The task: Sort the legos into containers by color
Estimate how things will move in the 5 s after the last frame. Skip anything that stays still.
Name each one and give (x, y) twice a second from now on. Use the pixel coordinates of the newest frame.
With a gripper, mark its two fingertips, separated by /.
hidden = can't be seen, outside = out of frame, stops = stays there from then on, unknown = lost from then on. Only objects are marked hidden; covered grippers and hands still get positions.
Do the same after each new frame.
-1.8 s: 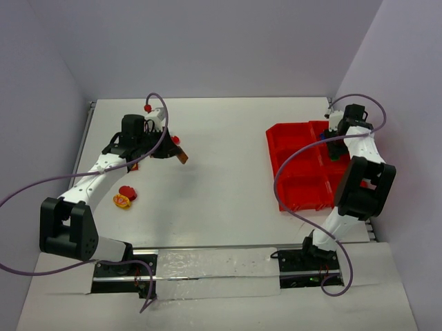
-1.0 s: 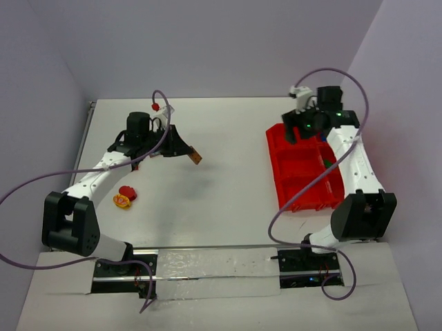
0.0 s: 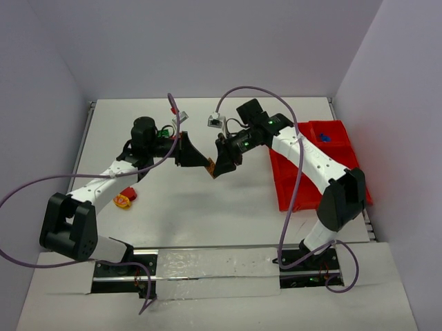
brown lego plate: (212, 168) (223, 168) hidden hidden hidden hidden (351, 189) (351, 189) hidden hidden hidden
robot's left gripper: (210, 162)/(210, 162) (201, 158)/(207, 163) (175, 151)/(188, 156) (172, 151)/(186, 157) (169, 148)/(185, 153) (165, 148)/(181, 152) (150, 136)/(170, 141) (152, 128)/(168, 137) (155, 118)/(163, 131) (159, 126)/(163, 138) (161, 130)/(164, 140)
robot's right gripper: (213, 174)/(214, 170) (226, 173)/(227, 171) (325, 177)/(328, 175) (359, 185)/(361, 182) (359, 188)/(360, 185) (353, 191)/(360, 178) (338, 155)/(357, 137) (296, 131)/(314, 122) (281, 137)/(299, 128) (282, 133)/(300, 123) (281, 133)/(299, 123)

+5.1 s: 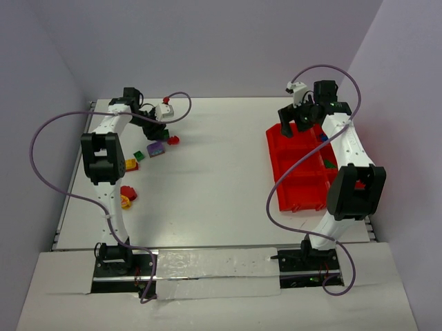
green square lego brick: (163, 134) (164, 134) (180, 110) (205, 100) (208, 103) (208, 106) (210, 104) (212, 100) (212, 100) (215, 107) (217, 117)
flat purple lego brick: (162, 139) (164, 139) (180, 115) (208, 105) (210, 110) (211, 113) (237, 116) (280, 122) (297, 127) (297, 139) (297, 140)
robot's left gripper: (162, 130)/(164, 139) (165, 132)/(167, 137) (179, 102)/(181, 108) (205, 97)/(205, 100) (209, 101)/(208, 105) (211, 104)/(210, 108) (210, 101)/(209, 105) (206, 73)/(210, 77) (207, 98)/(212, 101) (213, 105)/(217, 108) (218, 112)/(219, 117)
robot's right gripper: (281, 133)/(299, 123) (281, 133)/(298, 123) (263, 124)/(277, 112) (230, 120)/(238, 108) (213, 110)/(218, 99) (210, 111)/(213, 104) (214, 116)/(216, 110) (278, 114)/(284, 112) (295, 121)/(302, 119) (285, 125)/(300, 120) (235, 118)/(243, 97)

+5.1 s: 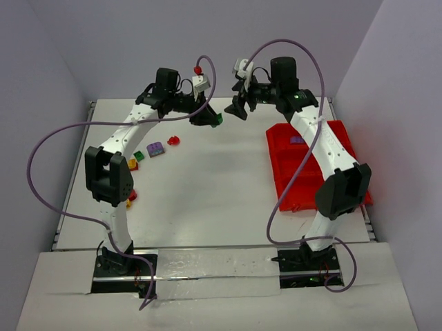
green square lego brick: (218, 120) (213, 119) (217, 119) (219, 119) (248, 124) (338, 140) (342, 148) (339, 152) (342, 163) hidden hidden
robot's left gripper: (218, 117)/(219, 122) (213, 115)/(215, 122) (218, 114)/(220, 122) (220, 113)/(223, 120) (210, 97)/(223, 116) (186, 98)/(204, 110) (161, 104)/(181, 110) (145, 115)/(166, 118) (135, 126)/(155, 128) (134, 138)/(150, 143) (127, 146)/(139, 153)
robot's right gripper: (225, 110)/(232, 90) (218, 118)/(224, 108) (215, 117)/(220, 116) (217, 118)/(219, 118) (262, 116)/(265, 115) (338, 140)/(342, 139) (341, 151)/(346, 150) (338, 153)/(343, 152) (333, 151)/(348, 150) (302, 127)/(322, 122) (297, 125)/(317, 119)

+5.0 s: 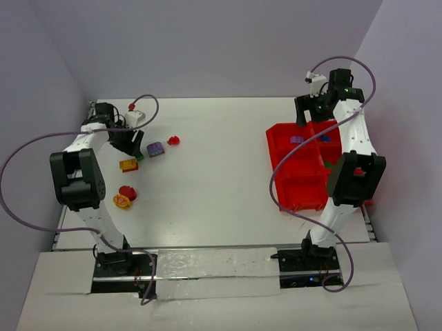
small green lego brick: (139, 156) (149, 147) (162, 135) (170, 128) hidden hidden (272, 126) (330, 147) (339, 153) (335, 156) (335, 161)
robot's left gripper: (128, 147)/(140, 154) (135, 156)/(142, 160) (140, 147)/(145, 151) (193, 137)/(195, 144) (206, 126)/(209, 133) (210, 126)/(214, 134) (198, 115)/(212, 133) (176, 116)/(193, 128) (168, 119)/(186, 128) (160, 121)/(179, 129) (149, 131)/(165, 139)
robot's right gripper: (297, 125)/(317, 119) (297, 126)/(317, 120) (270, 124)/(286, 118) (224, 114)/(234, 112) (204, 129)/(214, 128) (208, 130)/(211, 130) (287, 119)/(292, 118) (337, 150)/(343, 150) (337, 153)/(342, 152) (328, 154)/(341, 152) (320, 147)/(341, 144)

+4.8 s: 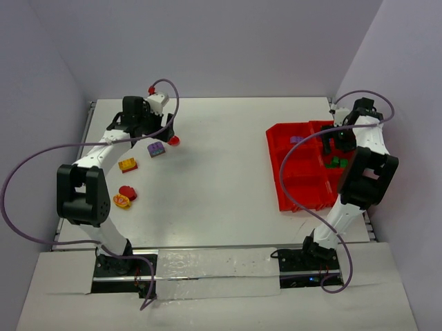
rounded purple lego with blue print: (156, 148) (156, 148) (157, 149) (184, 121) (204, 118) (205, 117) (207, 121) (235, 127) (236, 131) (218, 127) (214, 129)
brown lego plate: (157, 153) (157, 153) (159, 154) (190, 124) (210, 123) (211, 122) (212, 126) (239, 131) (241, 135) (224, 132) (219, 134)
robot's left gripper: (156, 126)/(173, 134) (150, 137)/(162, 148) (155, 147)/(158, 152) (180, 120)/(184, 123) (205, 116)/(206, 120) (205, 115)/(205, 119) (204, 117)/(204, 121) (200, 118)/(200, 118) (209, 117)/(212, 131) (215, 118)/(216, 133) (218, 124)/(218, 129)
robot's right gripper: (323, 155)/(343, 152) (310, 133)/(330, 129) (295, 123)/(312, 117) (246, 121)/(257, 113) (210, 122)/(215, 112) (209, 122)/(210, 117) (210, 126)/(211, 121) (239, 136)/(241, 132) (238, 137)/(240, 133) (222, 134)/(223, 128) (218, 134)/(219, 128)

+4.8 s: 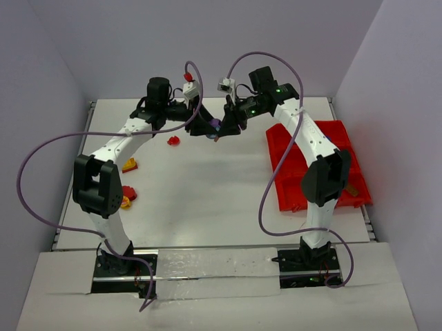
rounded purple lego with blue print: (213, 129) (215, 130) (212, 127) (204, 120) (201, 115) (200, 115) (199, 115) (202, 117) (205, 124) (208, 132) (209, 136)
brown lego plate: (219, 134) (220, 135) (227, 138) (270, 149) (323, 173) (345, 184) hidden (340, 194) (340, 194) hidden hidden
robot's left gripper: (217, 122)/(217, 131) (218, 125)/(218, 130) (216, 123)/(216, 128) (206, 117)/(209, 122) (201, 111)/(206, 116) (199, 110)/(205, 115) (198, 111)/(204, 116) (200, 112)/(205, 117) (208, 120)/(211, 126) (212, 128)/(211, 136) (213, 134)/(212, 141)
robot's right gripper: (218, 135)/(219, 129) (219, 135)/(220, 129) (224, 141)/(225, 135) (256, 145)/(259, 141) (329, 181)/(337, 178) (346, 178)/(355, 176) (345, 184)/(354, 182) (334, 187)/(354, 183) (299, 139)/(316, 129) (234, 139)/(239, 124) (216, 134)/(217, 120)

